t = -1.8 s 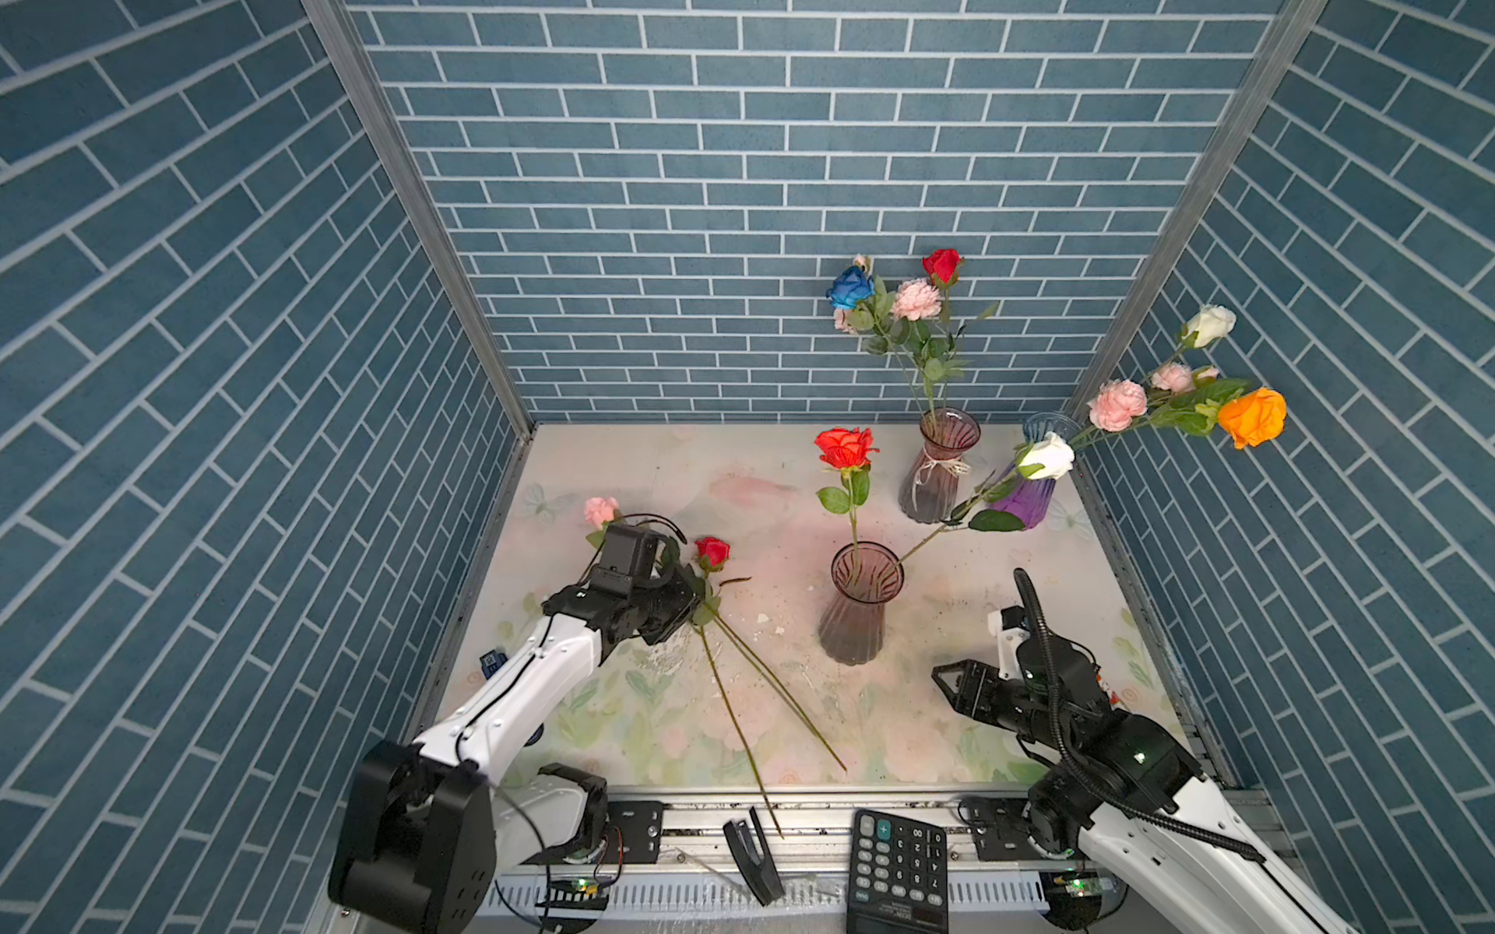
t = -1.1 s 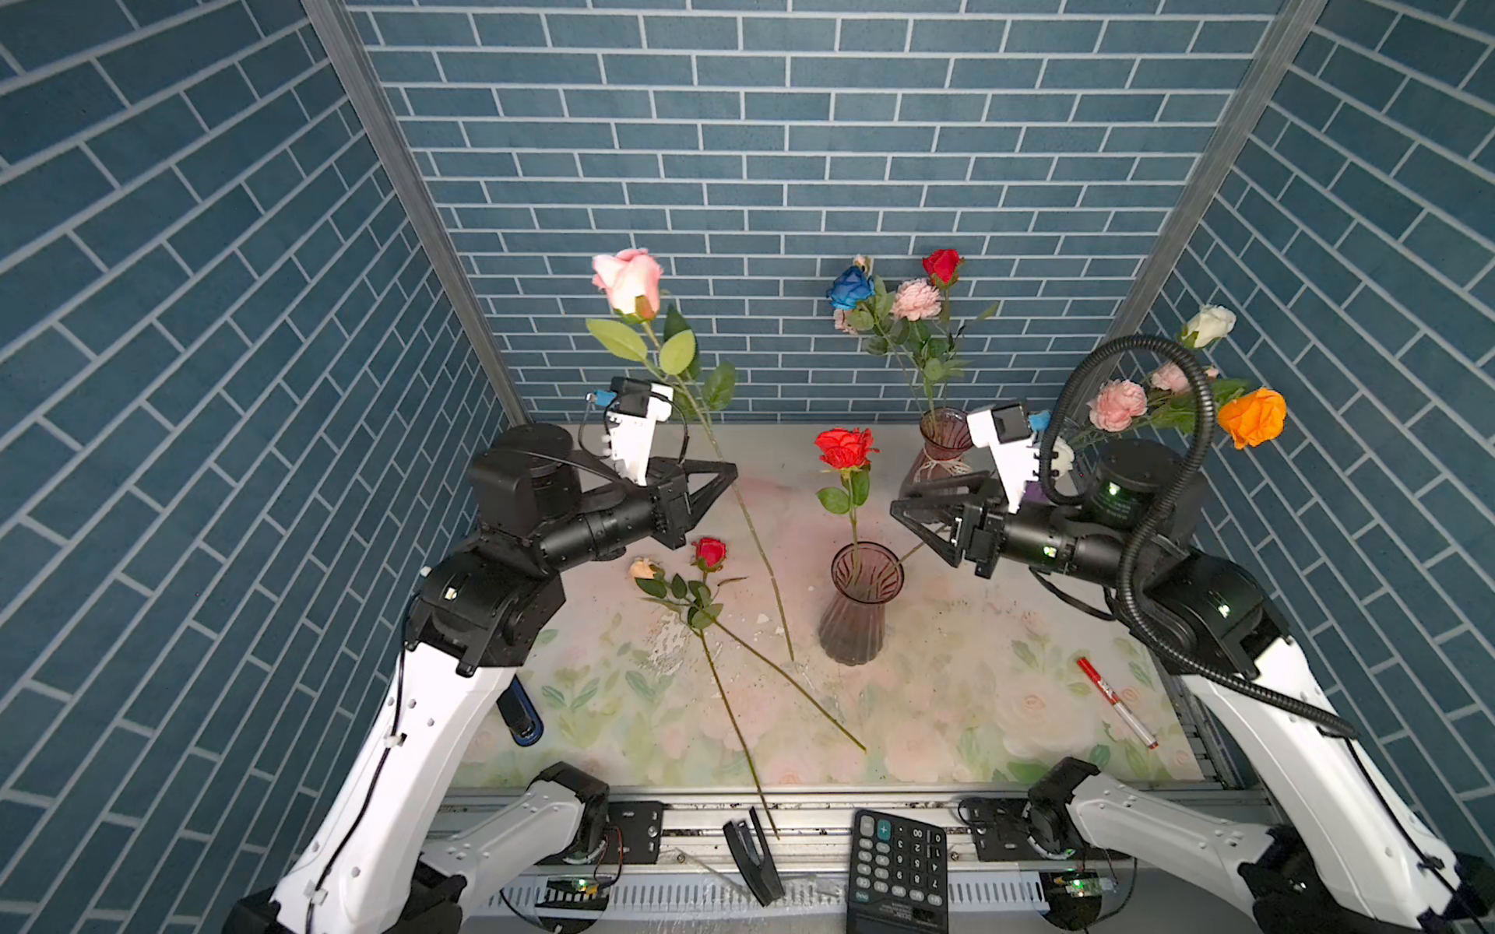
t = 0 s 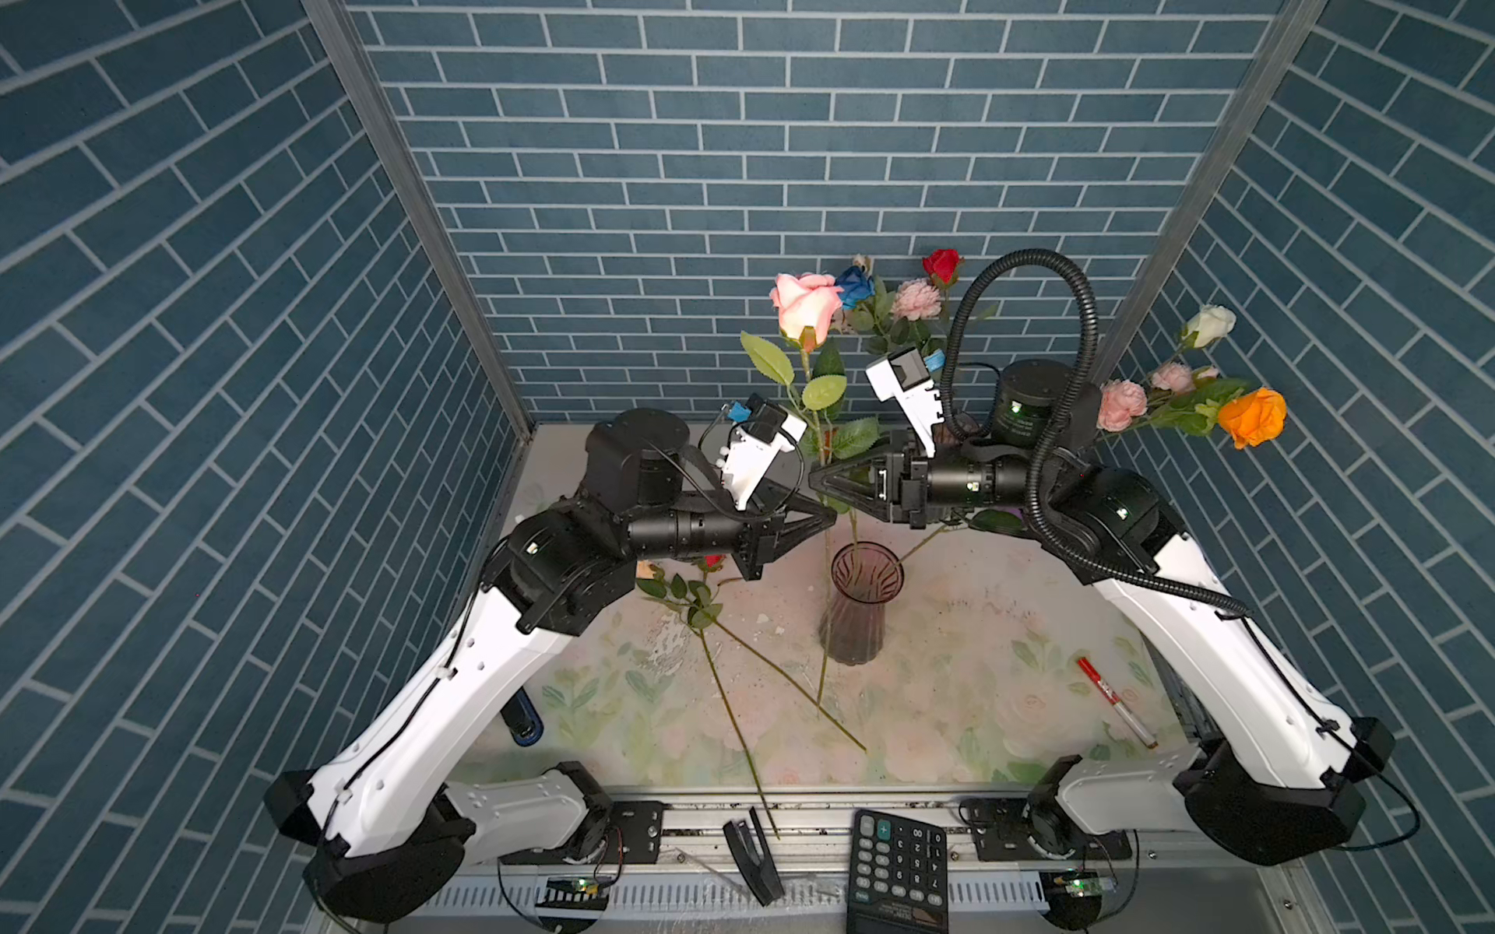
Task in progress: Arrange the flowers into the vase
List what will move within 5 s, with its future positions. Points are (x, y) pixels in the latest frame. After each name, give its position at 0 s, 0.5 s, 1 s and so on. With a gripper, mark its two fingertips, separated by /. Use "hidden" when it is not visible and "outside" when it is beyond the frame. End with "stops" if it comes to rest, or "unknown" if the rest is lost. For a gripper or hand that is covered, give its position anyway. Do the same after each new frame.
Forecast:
pink rose: (818, 451) (829, 455) (858, 428) (881, 403) (899, 406) (892, 449) (862, 473) stops
robot's left gripper: (832, 515)/(833, 517) (820, 501)/(838, 520) (790, 509)/(815, 530) (789, 514)/(813, 535) stops
robot's right gripper: (809, 480)/(812, 472) (814, 487)/(814, 486) (891, 420)/(892, 419) (895, 413)/(896, 412) (889, 443)/(891, 442) (884, 468)/(890, 466) (867, 481)/(903, 469) (902, 425)/(939, 422) (855, 398)/(894, 398) (848, 421)/(876, 420) (884, 435)/(893, 434)

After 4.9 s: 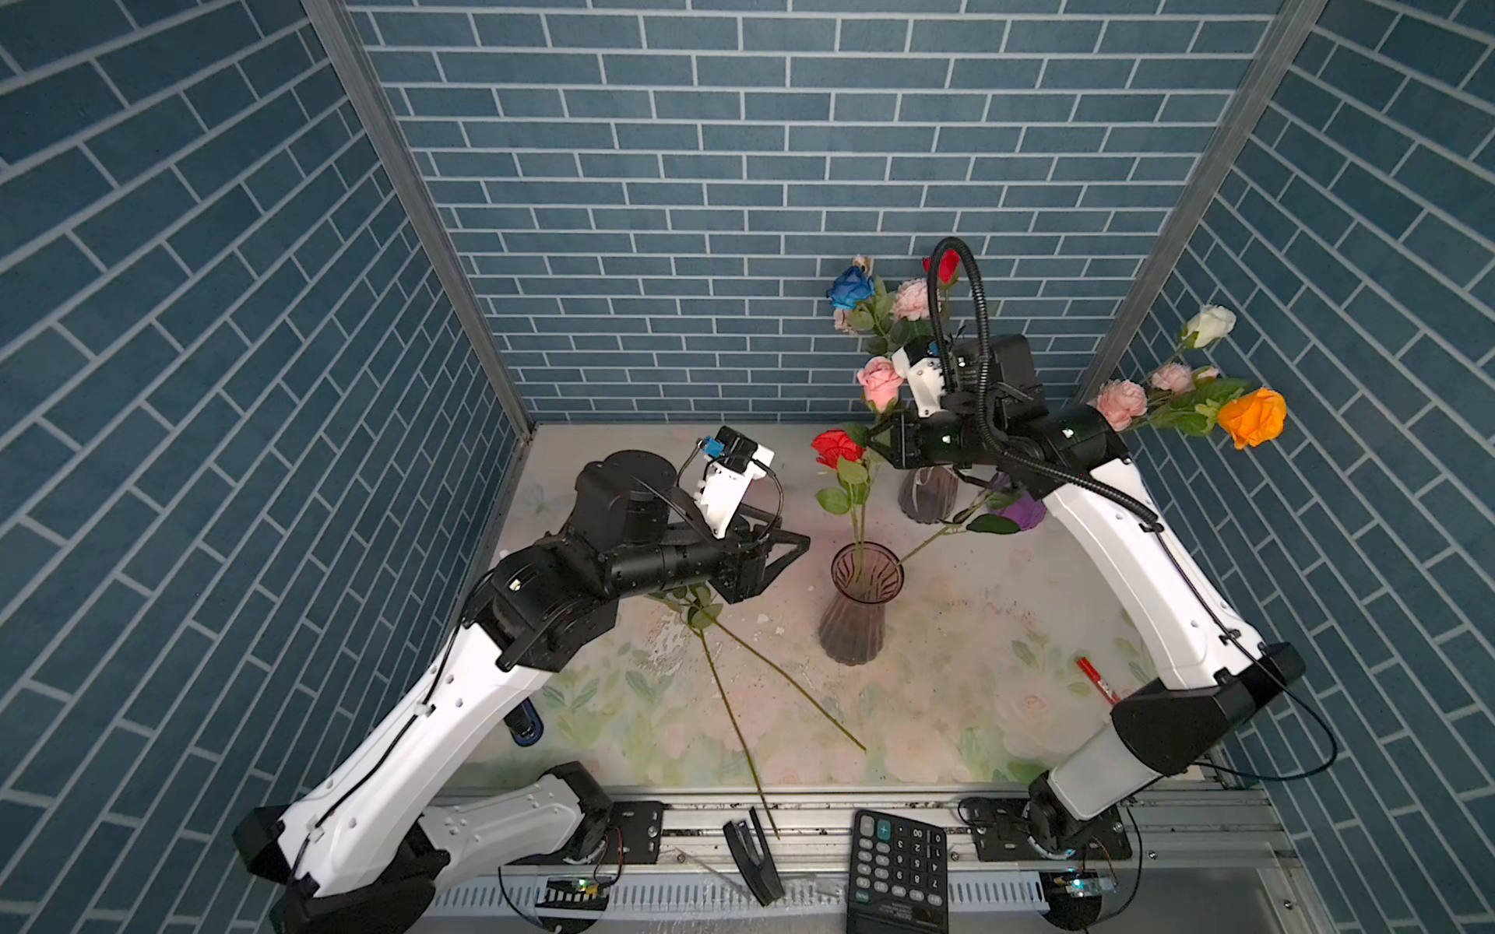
pink rose: (871, 476) (869, 476) (865, 476) (859, 475) (876, 479) (893, 482) (902, 484) (881, 475) stops
robot's left gripper: (782, 523)/(807, 543) (786, 523)/(811, 543) (784, 523)/(810, 543) (781, 526)/(806, 546) (780, 526)/(806, 546) (782, 526)/(807, 545) (785, 526)/(811, 544) (753, 586)/(779, 592) (702, 620)/(726, 612) (709, 627)/(731, 616) (714, 616)/(735, 604)
robot's right gripper: (868, 437)/(877, 436) (915, 442)/(940, 439) (856, 438)/(874, 439) (852, 437)/(874, 439) (856, 439)/(857, 439) (913, 432)/(913, 432) (917, 461)/(930, 462) (968, 468)/(990, 467) (909, 569)/(916, 559) (892, 637)/(905, 632) (898, 595)/(916, 604)

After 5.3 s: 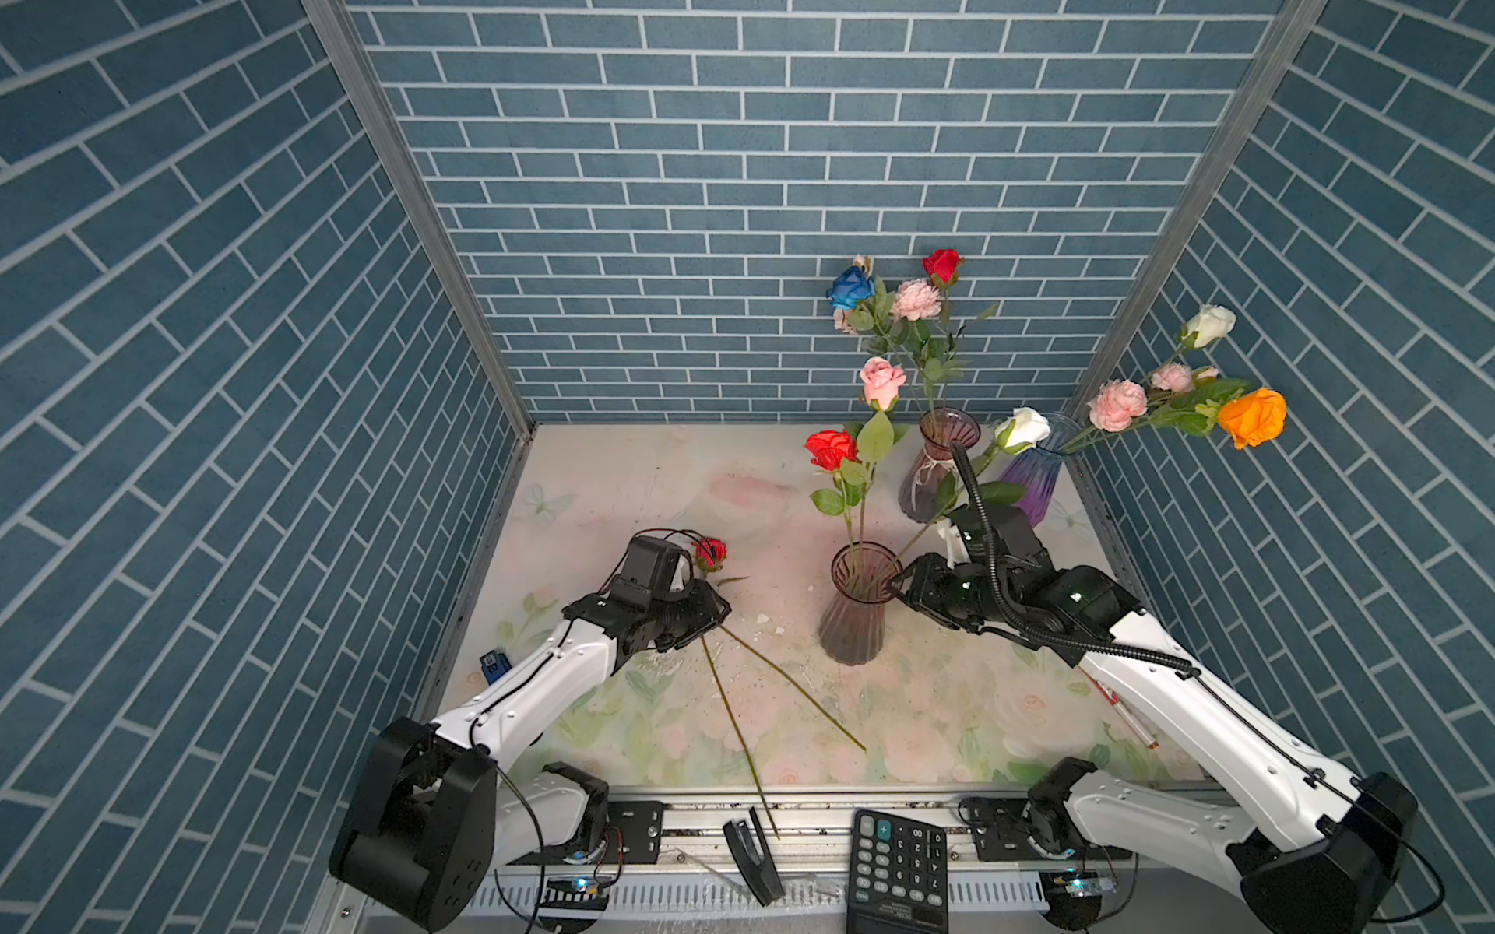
pink rose: (869, 474) (867, 474) (848, 467) (822, 437) (803, 433) (787, 430) stops
peach rose: (729, 635) (729, 635) (729, 635) (729, 635) (729, 635) (729, 635) (729, 635) (729, 635) (729, 635) (732, 621) (736, 602)
ribbed smoky glass vase: (860, 602) (857, 600) (848, 595) (820, 565) (806, 560) (794, 556) stops
short bright red rose: (841, 502) (841, 502) (822, 500) (799, 469) (782, 465) (769, 462) stops
white rose: (953, 500) (944, 490) (930, 481) (890, 451) (871, 443) stops
robot's left gripper: (709, 619)/(729, 607) (701, 617)/(721, 604) (694, 617)/(713, 604) (685, 617)/(704, 602) (680, 620)/(698, 606) (679, 627)/(696, 612) (681, 631)/(697, 616) (692, 633)/(703, 617) (710, 632)/(722, 616) (717, 625)/(727, 611) (722, 589)/(723, 588)
robot's right gripper: (888, 585)/(906, 596) (879, 578)/(888, 583) (874, 569)/(880, 572) (842, 537)/(848, 540) (813, 524)/(824, 528) (815, 518)/(840, 526) (855, 583)/(870, 587) (900, 662)/(912, 663) (916, 654)/(924, 657) stops

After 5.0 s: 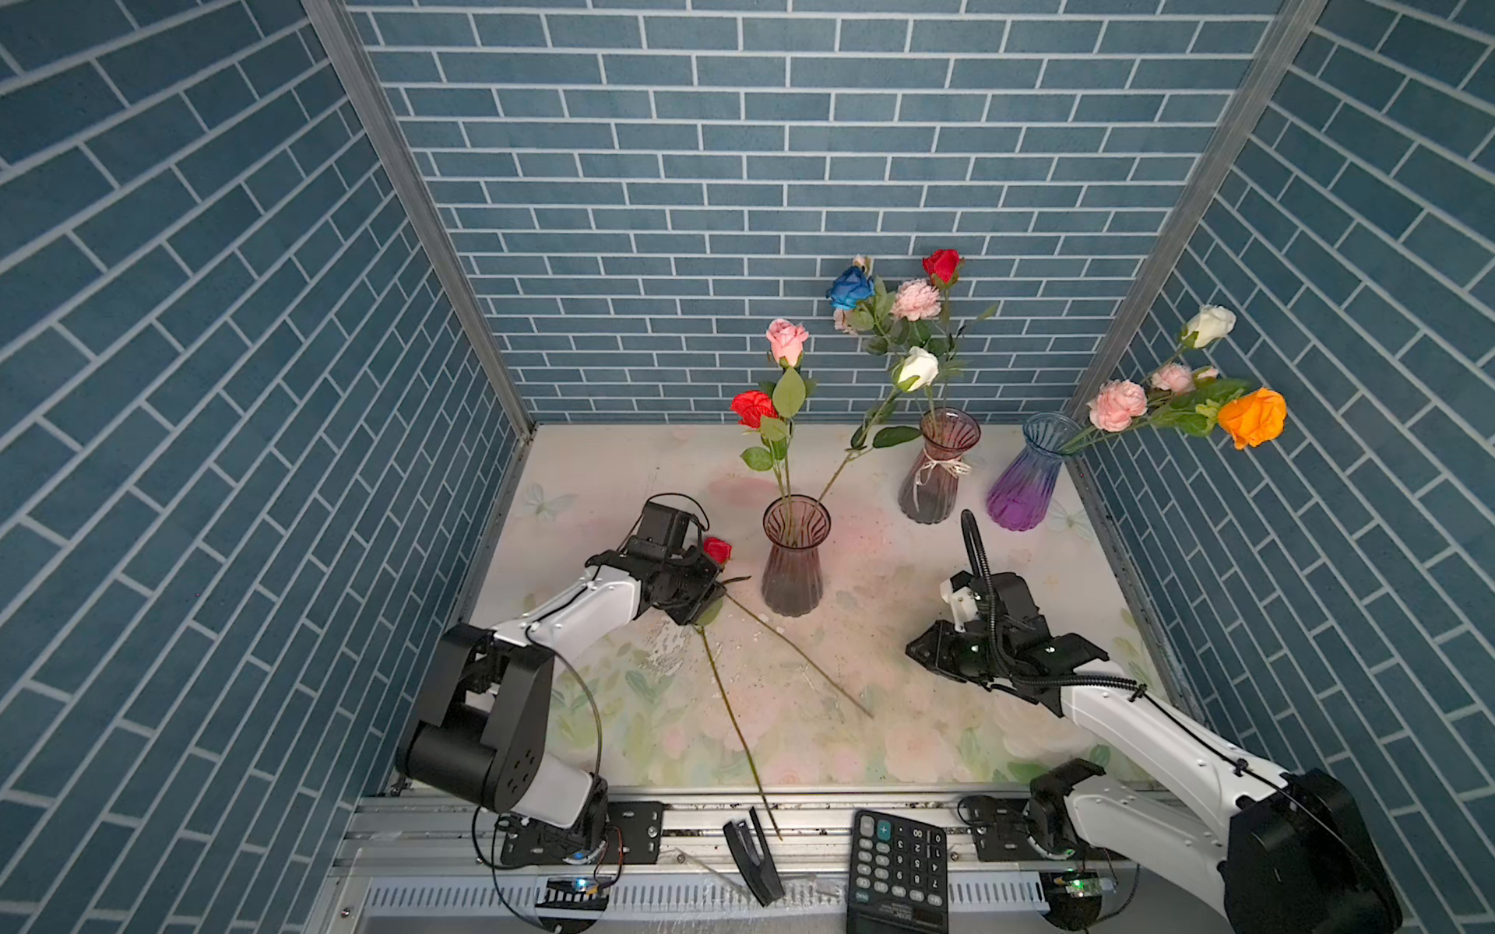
peach rose: (736, 602) (675, 493) (811, 453) (841, 468) (846, 476) (850, 481) (854, 482) (855, 481) (855, 455) (858, 403) (848, 323)
robot's left gripper: (722, 590)/(723, 588) (679, 490)/(680, 489) (826, 485)/(828, 486) (849, 510)/(850, 512) (852, 514)/(853, 515) (854, 517)/(856, 518) (857, 516)/(859, 517) (859, 516)/(860, 517) (861, 517)/(862, 518) (792, 514)/(824, 542) (689, 529)/(730, 553)
robot's right gripper: (907, 650)/(915, 653) (919, 606)/(929, 609) (874, 503)/(878, 488) (847, 483)/(848, 474) (846, 479)/(845, 473) (849, 483)/(847, 477) (866, 499)/(862, 491) (863, 507)/(860, 493) (855, 494)/(855, 485) (853, 405)/(854, 404) (847, 293)/(848, 292)

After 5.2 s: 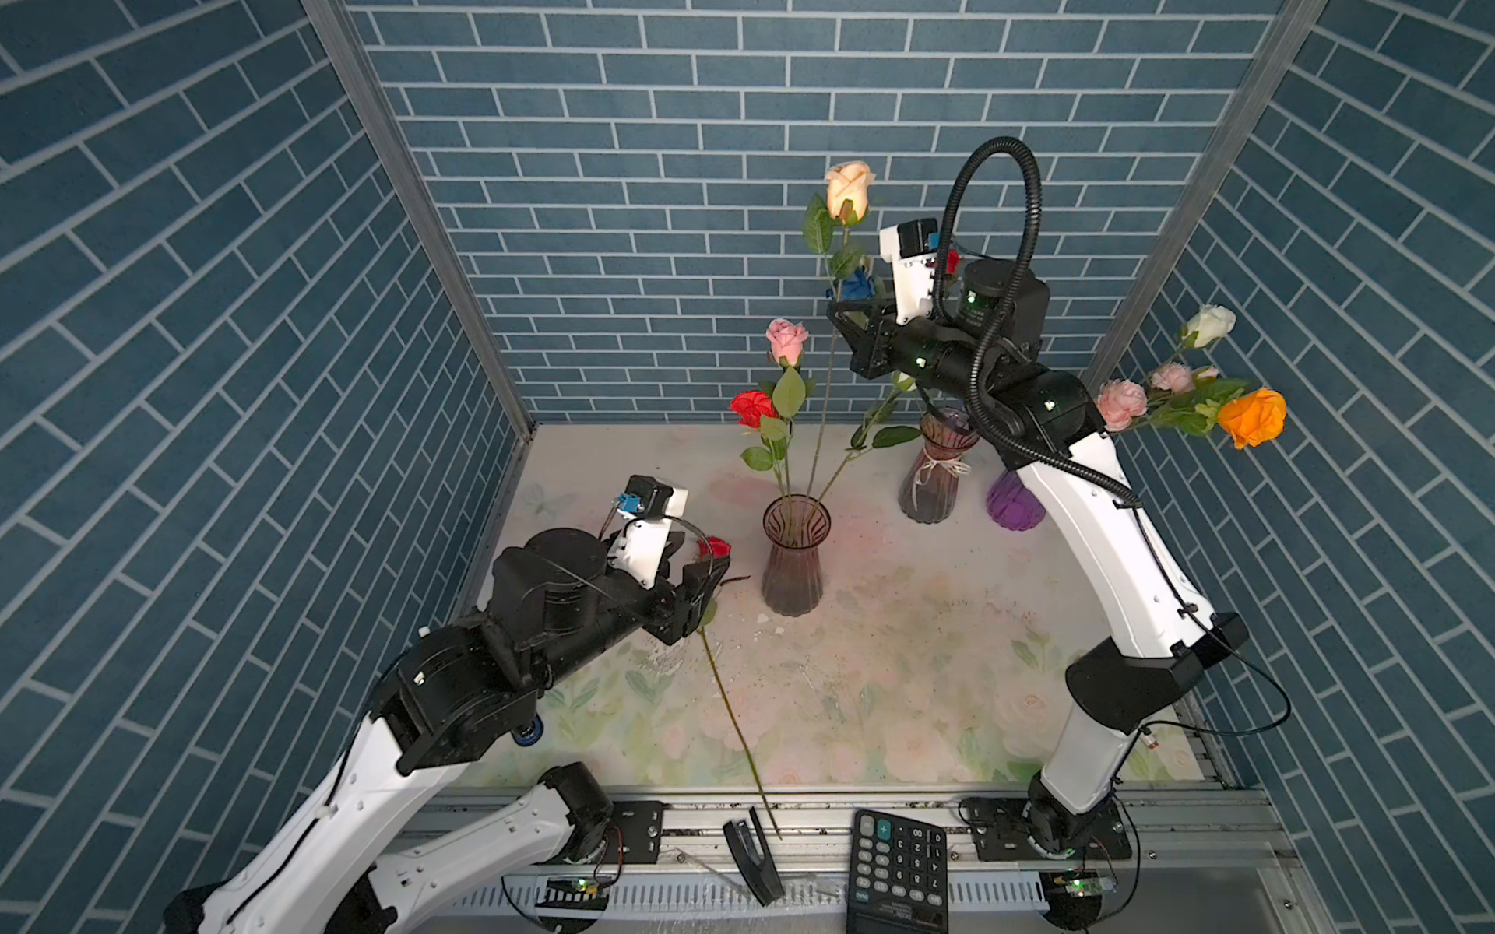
peach rose: (832, 320) (827, 383) (825, 436) (842, 459) (821, 445) stops
robot's left gripper: (687, 537)/(728, 561) (687, 543)/(728, 566) (699, 544)/(737, 566) (702, 546)/(740, 566) (695, 550)/(732, 564) (696, 552)/(734, 565) (715, 614)/(738, 616) (694, 669)/(721, 662) (697, 664)/(723, 656) (706, 663)/(719, 659) (713, 657)/(714, 656)
robot's right gripper: (829, 309)/(830, 309) (825, 372)/(826, 372) (819, 396)/(834, 394) (861, 384)/(891, 378) (851, 387)/(876, 384) (838, 358)/(864, 358) (910, 511)/(935, 502) (937, 640)/(967, 644) (916, 635)/(945, 641) stops

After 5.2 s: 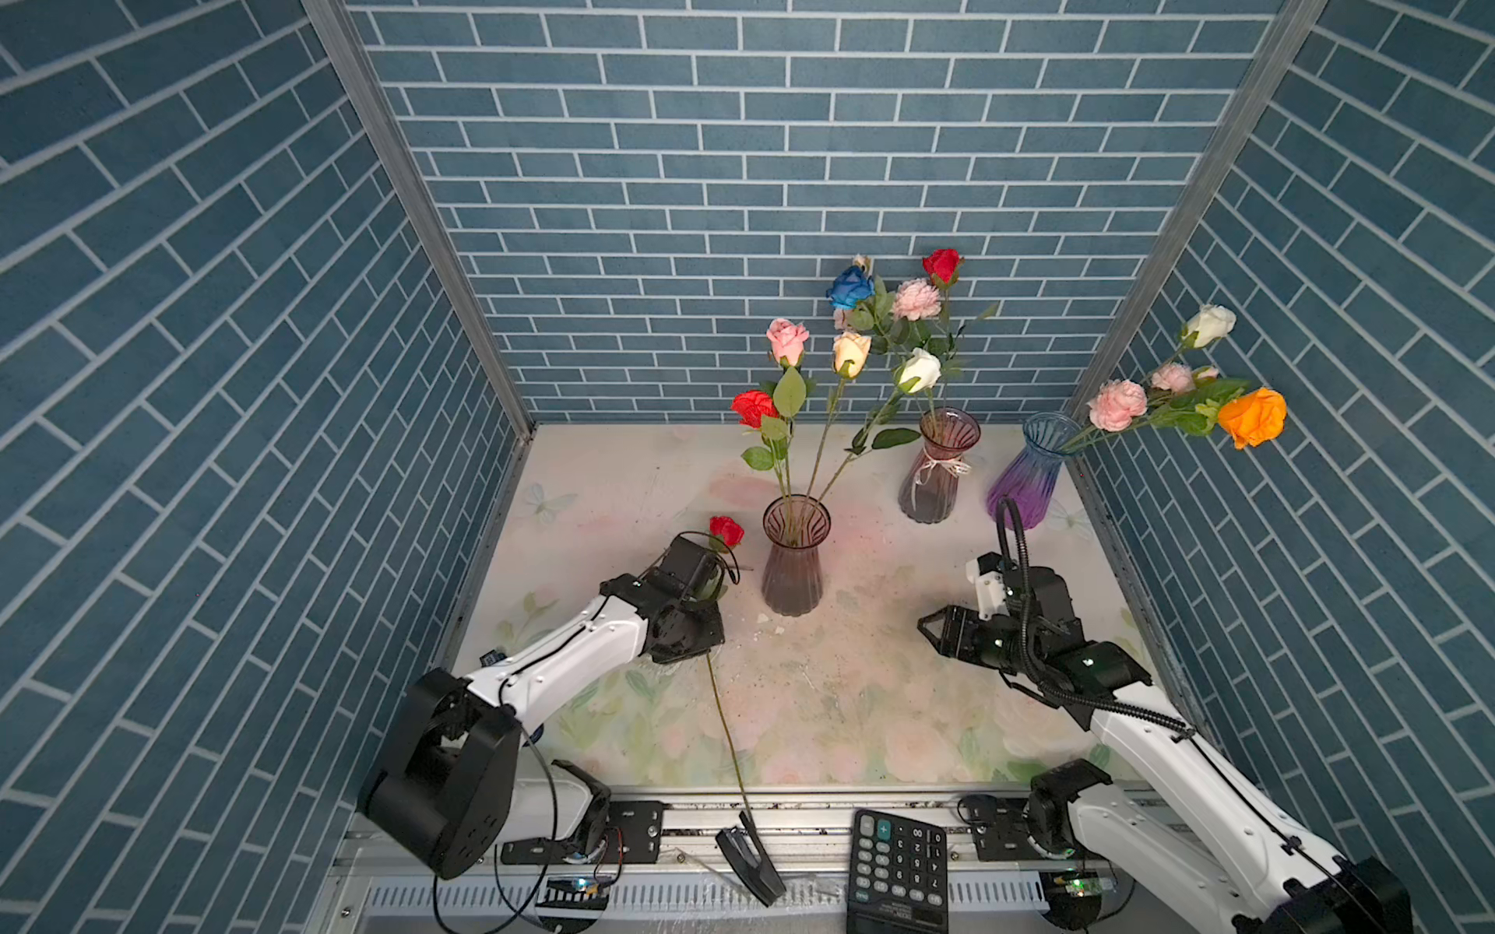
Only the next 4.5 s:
long-stemmed red rose: (713, 637) (704, 520) (754, 458) (785, 448) (787, 436) (801, 397) (829, 366) (827, 388) (834, 422) (833, 448)
robot's left gripper: (705, 641)/(707, 640) (672, 528)/(673, 528) (770, 496)/(771, 496) (786, 490)/(787, 491) (788, 486)/(789, 486) (722, 501)/(749, 509) (555, 611)/(602, 615) (554, 628)/(603, 632) stops
robot's right gripper: (920, 624)/(944, 631) (901, 501)/(915, 497) (816, 482)/(820, 471) (801, 516)/(803, 508) (784, 515)/(785, 512) (807, 447)/(807, 446) (808, 377)/(809, 376) (808, 397)/(810, 396) (808, 431)/(809, 430) (796, 462)/(797, 461)

